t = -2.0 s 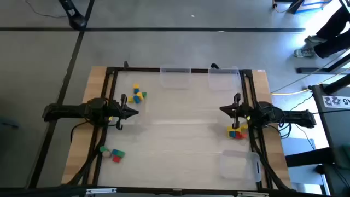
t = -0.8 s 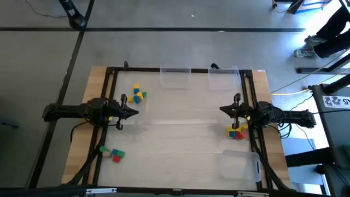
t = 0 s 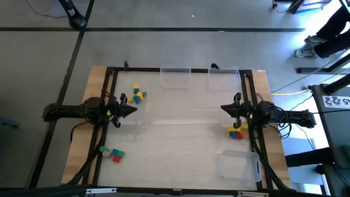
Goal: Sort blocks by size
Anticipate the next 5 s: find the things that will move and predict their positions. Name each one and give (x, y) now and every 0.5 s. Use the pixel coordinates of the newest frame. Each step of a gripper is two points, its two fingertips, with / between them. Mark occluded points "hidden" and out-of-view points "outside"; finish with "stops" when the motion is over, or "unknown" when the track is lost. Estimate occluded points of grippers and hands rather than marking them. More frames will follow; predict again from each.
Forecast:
yellow wedge block: (230, 129) (230, 129) (230, 129) hidden hidden hidden (228, 129) hidden (212, 114) stops
blue cube: (232, 134) (232, 134) (232, 134) (232, 134) (232, 134) (232, 134) (232, 134) (225, 139) (218, 147) stops
red block: (238, 135) (238, 135) (238, 135) (238, 135) (238, 135) hidden hidden (239, 143) (238, 148) stops
robot's left gripper: (137, 109)/(137, 109) (137, 103)/(137, 103) stops
robot's right gripper: (221, 108)/(221, 107) (224, 102)/(224, 102) (220, 109)/(220, 109) (227, 123)/(227, 122) (233, 128)/(234, 127) (237, 132)/(239, 126) (240, 133)/(241, 127) (236, 129)/(237, 123) (235, 129)/(235, 123) (227, 129)/(228, 123) (227, 127)/(227, 123)

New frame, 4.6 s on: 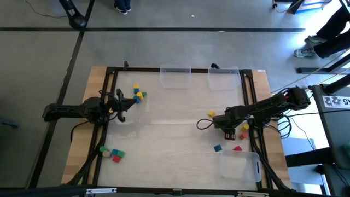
robot's right gripper: (228, 129)/(228, 124) (226, 125)/(226, 120) (216, 99)/(218, 94) (217, 75)/(221, 73) (219, 76)/(224, 74) (220, 88)/(225, 83) (220, 114)/(224, 107) (220, 122)/(223, 114) (220, 123)/(222, 115) (219, 124)/(222, 117) (219, 122)/(221, 118)

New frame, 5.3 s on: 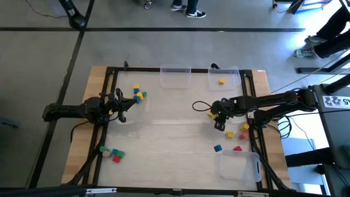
robot's right gripper: (215, 119)/(216, 115) (214, 99)/(216, 95) (223, 78)/(227, 75) (227, 74)/(230, 72) (225, 77)/(231, 74) (228, 85)/(233, 81) (227, 100)/(232, 94) (225, 114)/(230, 109) (225, 125)/(232, 121) (227, 135)/(235, 132) (226, 137)/(234, 135)

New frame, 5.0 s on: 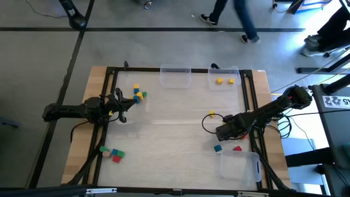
robot's left gripper: (137, 101)/(137, 101) (137, 101)/(137, 101) (137, 101)/(137, 101) (137, 101)/(137, 101) (137, 101)/(137, 101) (137, 101)/(137, 101) (137, 101)/(137, 101) (137, 100)/(137, 102) (133, 88)/(136, 94) (133, 75)/(139, 79) (134, 75)/(139, 79)
robot's right gripper: (226, 137)/(234, 135) (225, 136)/(230, 135) (221, 133)/(225, 131) (216, 113)/(220, 111) (211, 87)/(215, 85) (218, 71)/(222, 70) (220, 72)/(225, 71) (209, 74)/(215, 71) (196, 91)/(202, 85) (193, 97)/(198, 90) (193, 97)/(198, 89)

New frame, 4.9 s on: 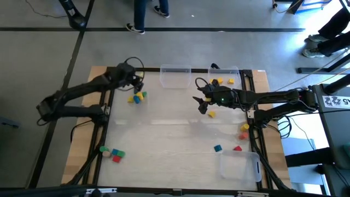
small yellow cube: hidden hidden (136, 86) (136, 86) hidden hidden hidden hidden hidden (164, 85) (166, 86)
robot's left gripper: (135, 75)/(140, 78) (133, 76)/(138, 78) (133, 77)/(139, 79) (133, 79)/(139, 81) (133, 83)/(138, 85) (134, 86)/(139, 88) (135, 87)/(138, 88) (139, 77)/(142, 79) (157, 81)/(158, 83) (166, 85)/(166, 89) (173, 87)/(173, 91)
robot's right gripper: (193, 97)/(198, 89) (195, 98)/(199, 90) (195, 98)/(199, 90) (194, 98)/(199, 90) (194, 98)/(199, 90) (194, 98)/(199, 90) (194, 98)/(199, 90) (194, 97)/(199, 89) (187, 97)/(190, 87) (176, 93)/(180, 83) (171, 91)/(174, 81)

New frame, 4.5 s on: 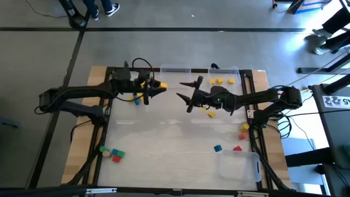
small yellow cube: (164, 85) (166, 86) (169, 86) (171, 87) (174, 86) (191, 75) hidden hidden hidden hidden hidden
robot's left gripper: (166, 85)/(166, 89) (173, 87)/(173, 91) (175, 87)/(175, 90) (175, 87)/(175, 91) (172, 84)/(172, 90) (147, 73)/(153, 77) (135, 77)/(141, 81) (133, 80)/(138, 86) (131, 83)/(136, 88) (130, 86)/(136, 91) (132, 81)/(137, 85)
robot's right gripper: (176, 93)/(180, 83) (171, 91)/(174, 81) (170, 94)/(172, 84) (166, 89)/(168, 84) (169, 86)/(171, 80) (188, 76)/(191, 72) (211, 69)/(215, 66) (216, 71)/(221, 69) (214, 73)/(221, 70) stops

